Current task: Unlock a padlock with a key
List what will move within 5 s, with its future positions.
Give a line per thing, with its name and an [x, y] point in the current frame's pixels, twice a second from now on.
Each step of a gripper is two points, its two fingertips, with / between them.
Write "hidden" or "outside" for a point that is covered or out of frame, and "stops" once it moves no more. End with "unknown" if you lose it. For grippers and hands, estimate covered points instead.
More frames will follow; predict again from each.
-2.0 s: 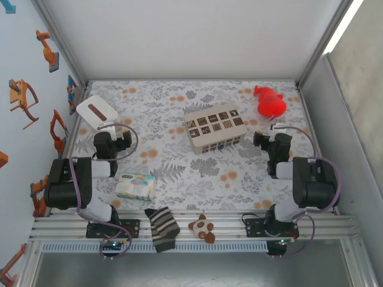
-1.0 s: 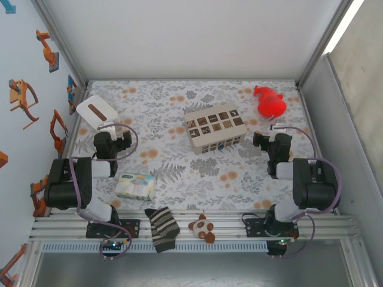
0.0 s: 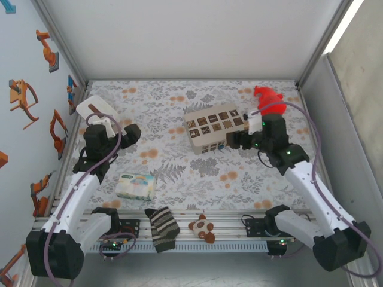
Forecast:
small metal key: [202, 175] hidden hidden hidden hidden hidden hidden hidden [187, 132] stops
robot's left gripper: [119, 132]/[135, 125] [126, 142]/[140, 132] [125, 143]/[139, 132] [126, 143]/[139, 133] [126, 144]/[139, 133] [125, 144]/[138, 133] [131, 142]/[142, 130] [159, 128]/[165, 121] [180, 125]/[185, 122] [188, 127]/[192, 125] [190, 129]/[192, 128]
robot's right gripper: [228, 133]/[243, 128] [201, 172]/[208, 164] [200, 178]/[204, 171] [200, 179]/[203, 172] [200, 178]/[202, 174] [201, 176]/[201, 175] [200, 160]/[200, 160] [192, 140]/[192, 140] stops

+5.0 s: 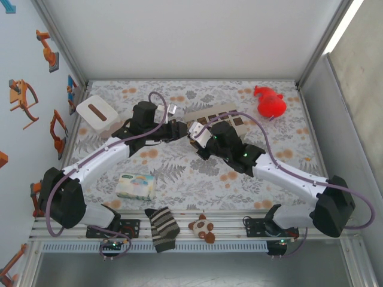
small blue padlock: hidden hidden [221, 146] [221, 146] [221, 146] [221, 146] [221, 146] [221, 146] [221, 146] [221, 146] [212, 148]
small metal key: [188, 132] [188, 132] [175, 127] [175, 126] [175, 126] [175, 126] [175, 126] hidden hidden hidden hidden
robot's left gripper: [190, 129]/[192, 128] [188, 129]/[188, 128] [173, 119]/[173, 119] [173, 117]/[173, 117] [174, 117]/[174, 117] [174, 116]/[174, 116] [173, 116]/[174, 116] [159, 115]/[169, 115] [174, 124]/[187, 126] [209, 129]/[220, 132] [210, 134]/[220, 136]
robot's right gripper: [191, 138]/[191, 138] [190, 139]/[191, 137] [195, 125]/[200, 121] [179, 128]/[182, 125] [175, 128]/[177, 126] [174, 127]/[175, 126] [174, 126]/[174, 126] [183, 127]/[183, 127] [232, 126]/[232, 126] [256, 132]/[256, 132] [257, 135]/[257, 135]

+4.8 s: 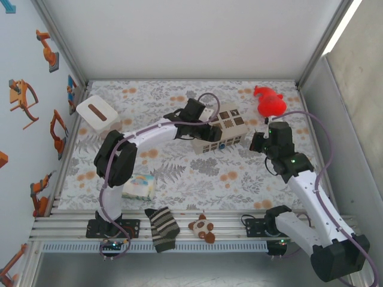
house-shaped beige box: [215, 128] [199, 130] [183, 126] [178, 124] [180, 125] [187, 130] [191, 132] [191, 132] [192, 130] [196, 124] [196, 124]
small blue padlock: [221, 146] [199, 149] [180, 144] [174, 141] [175, 142] [182, 148] hidden hidden [186, 148] [190, 142] hidden
robot's left gripper: [212, 132]/[222, 135] [189, 134]/[199, 135] [168, 123]/[178, 122] [179, 114]/[190, 116] [193, 124]/[204, 126] [204, 133]/[214, 137] [187, 134]/[199, 138] [167, 151]/[178, 151] [171, 143]/[179, 141] [177, 134]/[185, 133] [178, 144]/[186, 144]
robot's right gripper: [256, 135]/[256, 135] [253, 136]/[253, 136] [243, 136]/[244, 136] [242, 136]/[242, 136] [245, 138]/[245, 138] [246, 137]/[246, 137] [234, 135]/[234, 135] [214, 141]/[214, 141] [210, 135]/[210, 135] stops

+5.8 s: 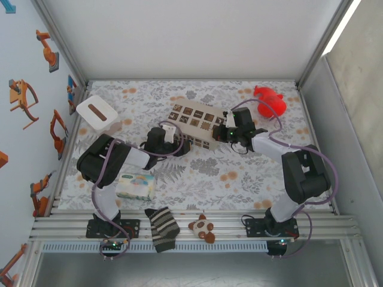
house-shaped beige box: [196, 124] [197, 124] [197, 123] [198, 122] [199, 122] [199, 122] [201, 123] [203, 123] [204, 122] stops
small metal key: hidden hidden hidden hidden hidden hidden [211, 154] [207, 154] [208, 149] [209, 145] [208, 142]
robot's left gripper: [185, 142]/[192, 143] [189, 138]/[196, 139] [193, 139]/[198, 140] [194, 138]/[198, 138] [194, 138]/[198, 137] [195, 137]/[198, 137] [196, 139]/[200, 138] [200, 138]/[203, 138] stops
robot's right gripper: [212, 133]/[212, 133] [213, 132]/[213, 132] [213, 132]/[213, 132] [213, 132]/[213, 132] [213, 132]/[213, 132] [217, 132]/[217, 132] [213, 158]/[213, 158] [208, 157]/[208, 157] [209, 151]/[209, 151] [209, 149]/[209, 149] [208, 147]/[208, 147]

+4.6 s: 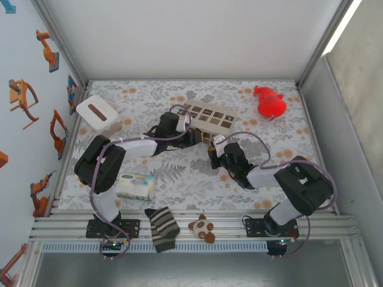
small metal key: [209, 144] [208, 142] [207, 139] [206, 137] stops
robot's right gripper: [209, 149]/[209, 148] [207, 146]/[208, 146] [207, 145]/[207, 145] [207, 143]/[207, 143] [206, 141]/[207, 141] stops

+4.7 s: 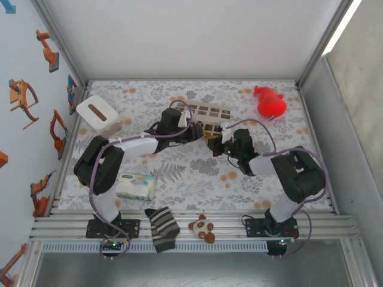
house-shaped beige box: [202, 119] [203, 119] [203, 120] [203, 120] [205, 120] [209, 121] [212, 122] stops
small metal key: [204, 136] [205, 136] [205, 136] [205, 136] [207, 138] [210, 140] [212, 143] [212, 145] stops
robot's left gripper: [203, 132]/[206, 131] [205, 133]/[207, 132] [205, 133]/[207, 133] [205, 133]/[207, 133] [206, 135]/[209, 134] [209, 137]/[212, 136] [212, 139]/[214, 138] [211, 142]/[216, 140] [195, 147]/[201, 143] [197, 141]/[200, 137] [205, 141]/[207, 137]
robot's right gripper: [205, 138]/[206, 138] [207, 140]/[207, 140] [206, 139]/[206, 139] [206, 140]/[206, 140] [207, 141]/[207, 141] [210, 144]/[210, 143] [213, 145]/[213, 145] [214, 148]/[214, 148] [212, 147]/[212, 147] stops

